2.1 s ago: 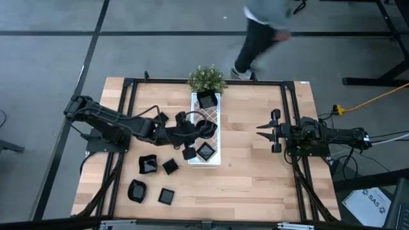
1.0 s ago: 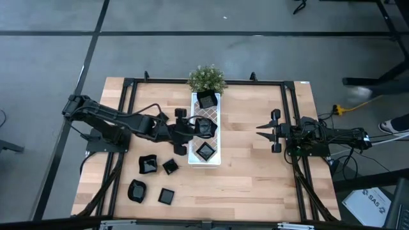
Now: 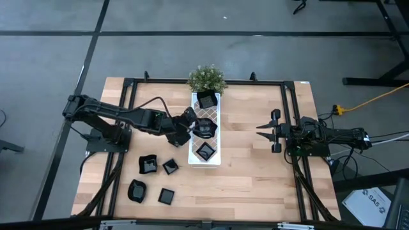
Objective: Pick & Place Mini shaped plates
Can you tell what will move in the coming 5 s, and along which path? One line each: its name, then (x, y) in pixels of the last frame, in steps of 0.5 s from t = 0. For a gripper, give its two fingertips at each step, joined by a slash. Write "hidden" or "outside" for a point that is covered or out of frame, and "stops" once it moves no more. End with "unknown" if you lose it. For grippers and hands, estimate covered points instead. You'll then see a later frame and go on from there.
robot's left gripper: (195, 120)/(191, 123) (199, 120)/(195, 121) (198, 124)/(197, 125) (197, 128)/(197, 128) (198, 132)/(198, 132) (194, 133)/(194, 133) (194, 132)/(194, 133) (194, 130)/(194, 133) (194, 132)/(193, 137) (183, 127)/(183, 132) (176, 122)/(176, 127)

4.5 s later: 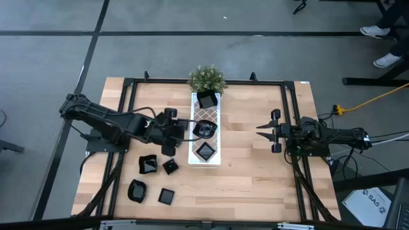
robot's left gripper: (183, 127)/(183, 132) (176, 122)/(176, 127) (167, 119)/(168, 123) (161, 120)/(162, 123) (162, 124)/(162, 127) (162, 125)/(163, 128) (165, 123)/(166, 126) (163, 121)/(166, 125) stops

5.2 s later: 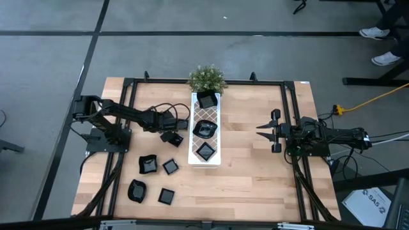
square black mini plate: hidden hidden (166, 113) (173, 104) (185, 108) (194, 122) (202, 134) (206, 145) (207, 150) stops
robot's left gripper: (161, 121)/(163, 124) (162, 121)/(163, 121) (169, 117)/(169, 117) (172, 110)/(172, 110) (182, 114)/(182, 114) (188, 127)/(188, 127) (196, 139)/(196, 139) (203, 151)/(203, 151) (201, 154)/(201, 154) (200, 153)/(200, 154) (198, 154)/(197, 159)

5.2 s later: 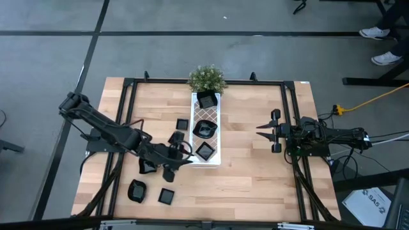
robot's left gripper: (194, 156)/(193, 161) (174, 154)/(173, 159) (166, 144)/(165, 147) (172, 143)/(171, 146) (169, 144)/(168, 147) (170, 143)/(169, 146) (173, 143)/(172, 146) (172, 144)/(172, 145) (172, 147)/(172, 147) (171, 146)/(171, 146) (169, 141)/(169, 141)

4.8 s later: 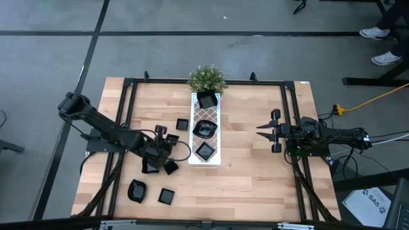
square black mini plate: (172, 140) (174, 130) (179, 122) (189, 123) (195, 131) (200, 140) (205, 149) stops
robot's left gripper: (169, 144)/(169, 145) (171, 135)/(171, 135) (176, 126)/(176, 126) (185, 127)/(185, 127) (192, 137)/(192, 137) (197, 147)/(197, 148) (201, 154)/(201, 154) (200, 153)/(200, 154) (200, 149)/(199, 153) (184, 157)/(183, 162) (162, 173)/(161, 178)

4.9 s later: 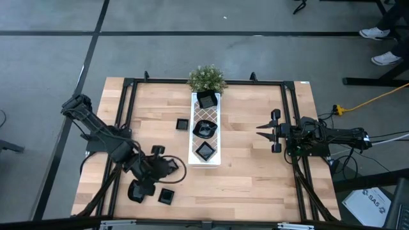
wavy black mini plate: hidden (151, 164) (151, 164) (151, 164) (152, 163) (153, 163) (156, 157) (160, 143) (166, 133) (182, 116) (194, 106)
robot's left gripper: (167, 172)/(165, 176) (151, 174)/(151, 178) (150, 173)/(150, 177) (151, 172)/(151, 176) (153, 171)/(153, 173) (153, 172)/(153, 172) (157, 166)/(157, 166) (160, 152)/(160, 152) (166, 142)/(166, 142) (182, 125)/(182, 125) (196, 109)/(196, 109)

